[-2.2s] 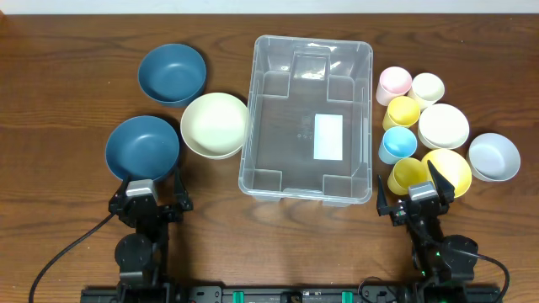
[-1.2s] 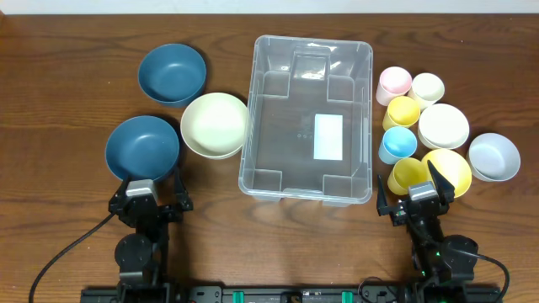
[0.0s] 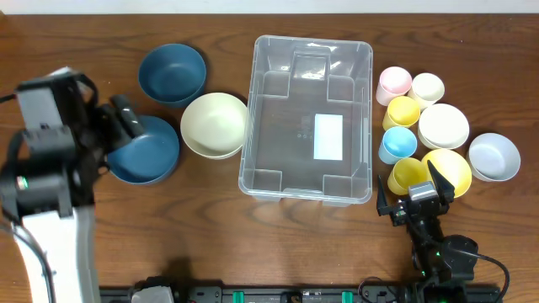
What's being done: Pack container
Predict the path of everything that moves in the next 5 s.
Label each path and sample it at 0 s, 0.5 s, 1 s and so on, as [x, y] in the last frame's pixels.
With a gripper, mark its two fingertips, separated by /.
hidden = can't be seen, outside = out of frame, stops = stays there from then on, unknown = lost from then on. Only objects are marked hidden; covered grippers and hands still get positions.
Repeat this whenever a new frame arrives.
dark blue bowl: [142, 150] [142, 150] [143, 150] [146, 148] [122, 138] [154, 85] [293, 52] [315, 69] [314, 90] [315, 98] [316, 107]
robot's left gripper: [75, 146]/[118, 115] [74, 158]/[101, 126] [104, 178]/[128, 150] [119, 178]/[130, 163] [104, 172]/[105, 171] [131, 98]/[132, 97] [257, 58]/[258, 58] [277, 72]/[278, 72] [275, 79]/[284, 78] [272, 78]/[283, 76] [160, 86]/[181, 76]

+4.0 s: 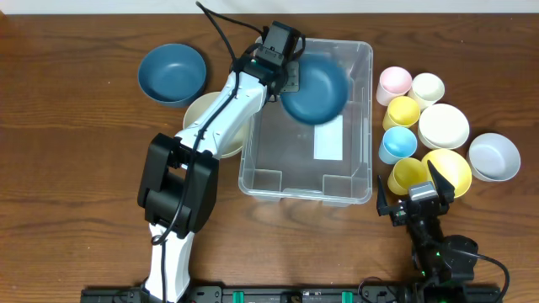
dark blue bowl: [314, 90] [315, 98] [316, 107] stops
large cream bowl: [217, 125] [217, 125] [217, 125] [217, 125] [217, 125] [217, 125] [217, 125] [219, 130] [186, 124] [251, 102] [307, 84]
robot's left gripper: [275, 79]/[284, 78] [272, 78]/[283, 76] [160, 86]/[181, 76] [168, 140]/[192, 125] [177, 152]/[199, 138] [179, 148]/[197, 136] [182, 150]/[197, 141] [188, 149]/[189, 149] [145, 143]/[146, 142] [185, 95]/[186, 95] [273, 86]/[274, 86]

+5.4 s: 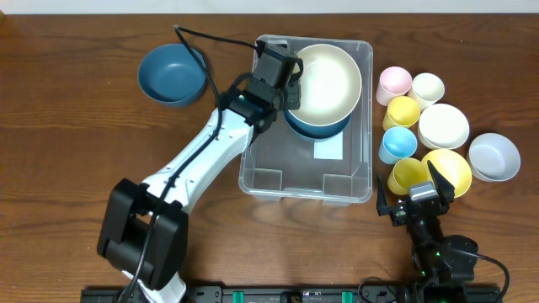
large cream bowl: [323, 85] [318, 106] stops
dark blue bowl: [172, 75] [172, 75] [172, 75] [172, 75] [172, 75] [174, 73] [176, 74] [179, 78] [156, 37] [281, 63] [309, 91]
robot's left gripper: [282, 86]/[283, 86] [262, 86]/[289, 83] [147, 86]/[174, 70] [139, 103]/[155, 80] [156, 107]/[165, 92] [158, 103]/[161, 98] [155, 107]/[159, 100] [156, 105]/[156, 104] [130, 67]/[130, 67] [242, 79]/[243, 79] [263, 97]/[282, 92]

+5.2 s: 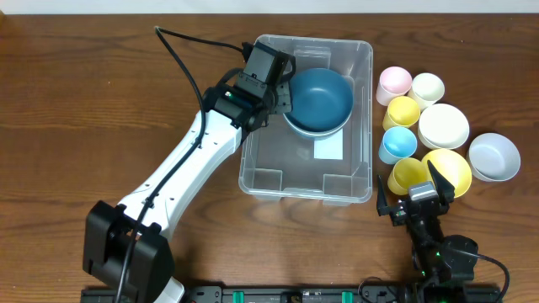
robot's left gripper: [262, 97]/[282, 92] [290, 137]/[291, 137] [301, 154]/[302, 154] [310, 136]/[311, 137] [295, 125]/[296, 125] [268, 92]/[269, 92] [127, 95]/[159, 77] [116, 103]/[158, 79] stops
robot's right gripper: [379, 175]/[426, 162] [379, 175]/[426, 162] [379, 175]/[426, 162] [379, 175]/[426, 162] [379, 175]/[426, 162] [379, 175]/[426, 162] [379, 175]/[426, 162] [379, 175]/[426, 162] [376, 173]/[424, 158] [419, 173]/[476, 171] [411, 160]/[461, 161]

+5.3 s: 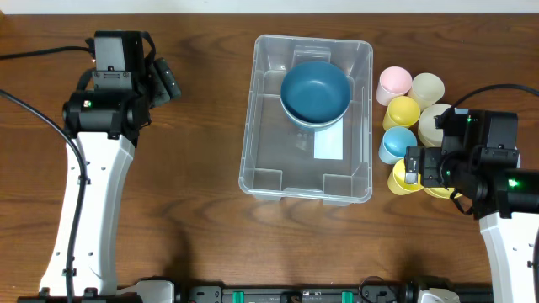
yellow cup: [408, 176] [408, 176] [408, 176] [408, 176] [408, 176] [405, 177] [400, 169] [395, 153] [349, 134] [271, 152] [270, 163]
robot's right gripper: [406, 159]/[454, 160] [429, 156]/[472, 173] [424, 158]/[453, 167] [414, 171]/[436, 176] [414, 172]/[433, 176] [417, 177]/[422, 178] [420, 175]/[420, 175] [416, 155]/[416, 155] [357, 127]/[357, 127] [284, 144]/[284, 144] [282, 153]/[284, 152]

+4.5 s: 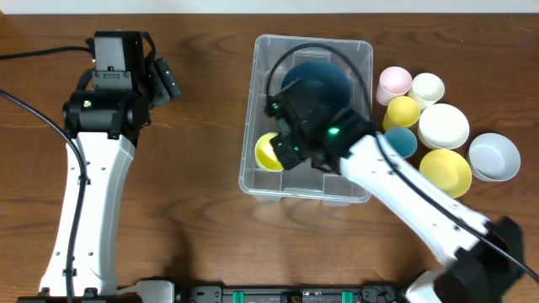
yellow cup: [271, 152] [270, 163] stops
small yellow bowl: [446, 173] [446, 173] [446, 173] hidden [446, 173] [446, 173] [446, 173] [446, 173] [441, 174] [435, 175] [387, 128]
robot's right gripper: [284, 144]/[284, 144] [282, 153]/[284, 152] [272, 155]/[284, 149] [382, 126]/[410, 129] [452, 156]/[476, 177] [448, 179]/[468, 201] [456, 184]/[470, 202] [453, 185]/[465, 201] [455, 194]/[455, 194] [453, 192]/[453, 192] [408, 131]/[408, 131]

